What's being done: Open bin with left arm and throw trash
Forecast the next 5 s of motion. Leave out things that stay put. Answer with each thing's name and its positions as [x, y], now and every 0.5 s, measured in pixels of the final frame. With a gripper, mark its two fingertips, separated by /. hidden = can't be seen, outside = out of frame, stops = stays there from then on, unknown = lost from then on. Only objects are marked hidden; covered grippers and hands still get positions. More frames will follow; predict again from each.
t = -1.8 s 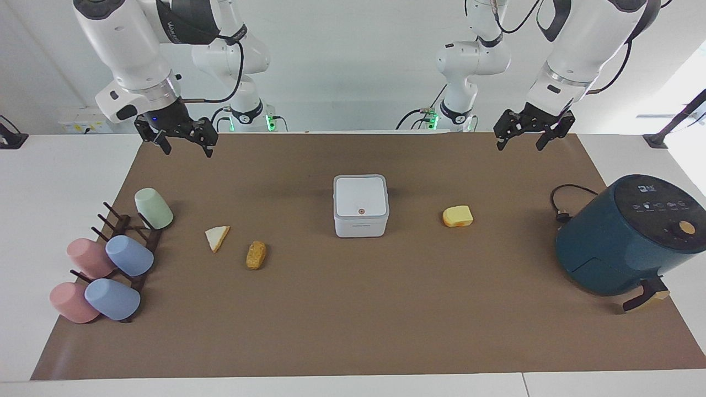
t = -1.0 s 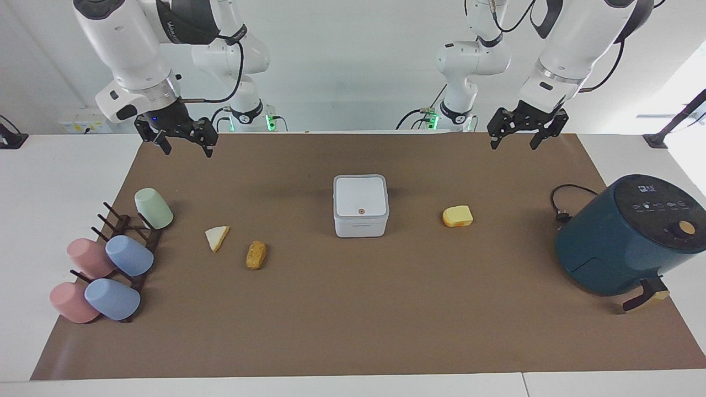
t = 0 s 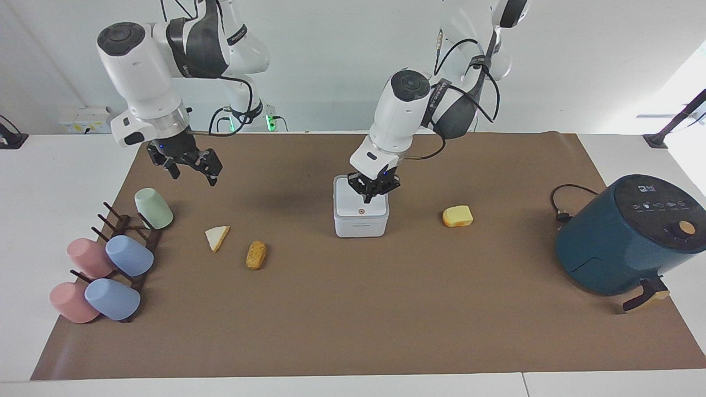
white bread wedge: [217, 237] [217, 237] [217, 237] [216, 238] [213, 238] [207, 235] [203, 226] [230, 207] [287, 188] [328, 182] [344, 184]
robot's left gripper: [367, 202]/[367, 202] [366, 212]/[366, 212] [363, 214]/[363, 214] [363, 215]/[363, 215] [363, 215]/[363, 215] [363, 215]/[363, 215] [370, 209]/[370, 209] [414, 179]/[415, 180] [466, 186]/[480, 188] [463, 202]/[495, 213] [439, 207]/[466, 221]
robot's right gripper: [178, 176]/[212, 183] [200, 211]/[223, 226] [213, 215]/[231, 233] [211, 219]/[228, 237] [217, 223]/[226, 235] [220, 229]/[222, 232] [214, 219]/[216, 221] [230, 199]/[232, 201] [297, 181]/[300, 182] [338, 173]/[340, 173] [350, 180]/[352, 181]

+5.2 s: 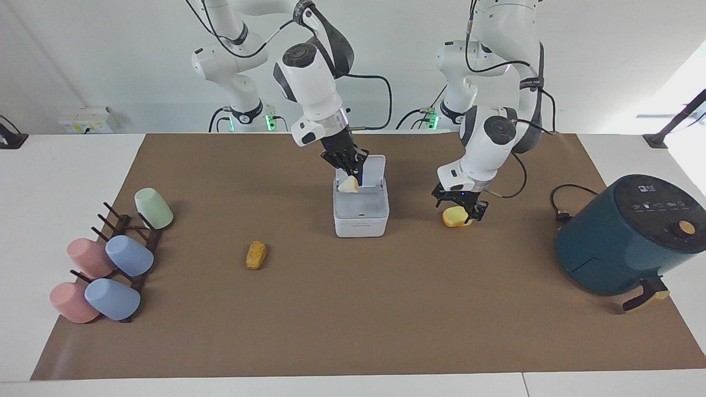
white bread wedge: [349, 184] [353, 183] [362, 216] stops
golden brown nugget: [256, 255] [256, 255] [256, 255] [256, 255] [256, 255] [256, 255] [257, 256] [255, 253] [251, 246] [244, 221] [249, 210]
yellow bread piece: [458, 216] [457, 216] [457, 216] [457, 216] [457, 217] [464, 220] [460, 216] [393, 214] [365, 205] [366, 204] [368, 211]
robot's left gripper: [439, 208]/[466, 222] [438, 209]/[464, 223] [439, 209]/[464, 224] [441, 210]/[466, 224] [450, 218]/[463, 225] [460, 222]/[464, 225] [463, 215]/[467, 217] [388, 214]/[392, 215] [361, 205]/[366, 206] [356, 204]/[368, 206] [350, 195]/[381, 201]
robot's right gripper: [353, 179]/[356, 179] [355, 176]/[362, 177] [342, 173]/[370, 175] [292, 204]/[322, 204] [246, 242]/[277, 246] [245, 262]/[276, 264] [246, 263]/[273, 264] [250, 258]/[263, 259] [246, 250]/[260, 250] [239, 225]/[253, 226] [244, 214]/[258, 214]

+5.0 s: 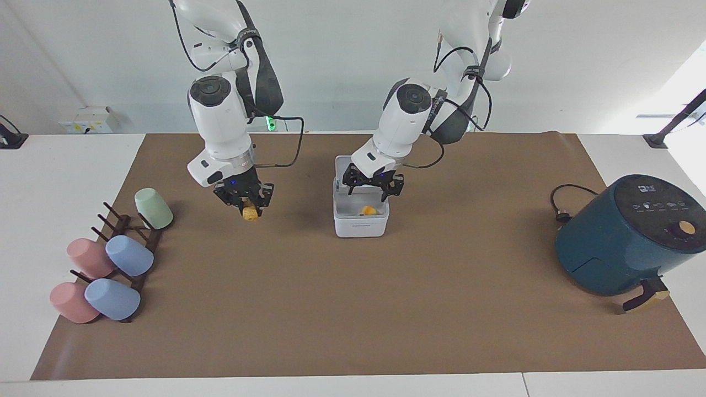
golden brown nugget: [249, 210] [273, 204] [320, 194] [339, 196] [349, 201] [356, 211] stops
yellow bread piece: [368, 211] [353, 205] stops
robot's left gripper: [350, 195]/[381, 201] [360, 195]/[391, 201] [475, 186]/[511, 190] [530, 148]/[568, 150] [519, 143]/[557, 144] [509, 149]/[547, 151] stops
robot's right gripper: [244, 214]/[259, 214] [269, 208]/[284, 208] [323, 197]/[337, 196] [332, 200]/[346, 199] [342, 200]/[357, 198] [325, 200]/[357, 197] [258, 213]/[291, 213] [214, 196]/[248, 198] [196, 182]/[233, 184] [183, 171]/[221, 174] [182, 164]/[220, 168]

